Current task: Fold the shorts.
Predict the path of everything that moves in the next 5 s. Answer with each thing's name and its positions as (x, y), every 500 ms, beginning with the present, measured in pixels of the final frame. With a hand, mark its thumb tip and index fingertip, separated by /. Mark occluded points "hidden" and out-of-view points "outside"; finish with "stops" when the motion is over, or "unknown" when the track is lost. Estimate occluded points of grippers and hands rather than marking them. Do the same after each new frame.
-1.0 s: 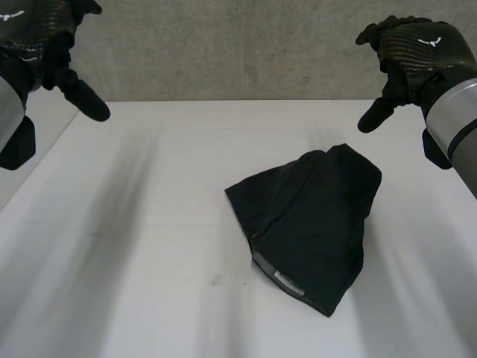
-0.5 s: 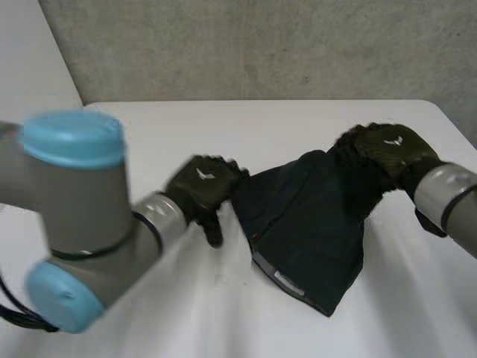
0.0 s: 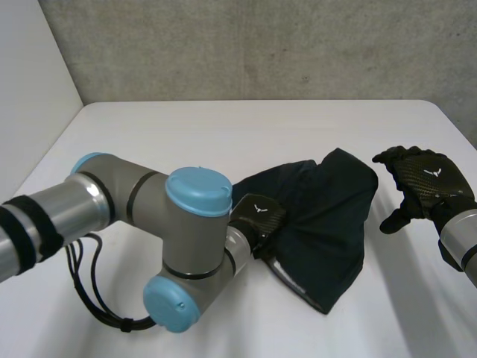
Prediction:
dark shorts: (307, 223) (229, 175) (200, 160) (270, 207) (298, 225) (297, 224) (292, 133) (168, 80) (242, 209) (240, 203) (239, 111)
left robot hand: (267, 252)/(282, 227) (183, 154)/(192, 129) (148, 107)/(158, 68) (206, 153)/(229, 78) (192, 187)/(210, 123) (204, 205)/(226, 151) (177, 113)/(186, 93) outside (155, 157)/(171, 119) (168, 219)/(189, 153) outside
right robot hand: (385, 229)/(375, 159) (381, 233)/(370, 163) (380, 230)/(368, 158) (389, 214)/(374, 137) (341, 213)/(329, 139) (326, 195)/(312, 173) (365, 86)/(350, 52) outside (305, 151)/(288, 125) (297, 160)/(279, 134) outside

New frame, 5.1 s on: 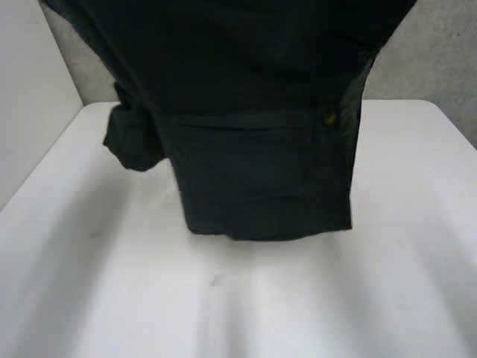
dark shorts: (238, 93) (230, 143) (254, 169) (256, 193) (256, 193) (256, 193) (256, 193) (256, 193) (256, 193) (246, 191) (240, 189)
left robot hand: outside outside (160, 54)/(163, 27) (161, 66)/(166, 35) (167, 81)/(173, 48) (168, 88)/(174, 50) (165, 89)/(171, 46) (160, 146)/(165, 62) (204, 221)/(217, 183) (173, 186)/(183, 152) (152, 190)/(161, 149)
right robot hand: outside outside (328, 73)/(314, 27) (326, 89)/(312, 46) (326, 107)/(311, 65) (328, 116)/(314, 73) (332, 121)/(319, 78) (341, 164)/(323, 90) (347, 236)/(318, 176) (345, 243)/(316, 184) (337, 241)/(312, 191)

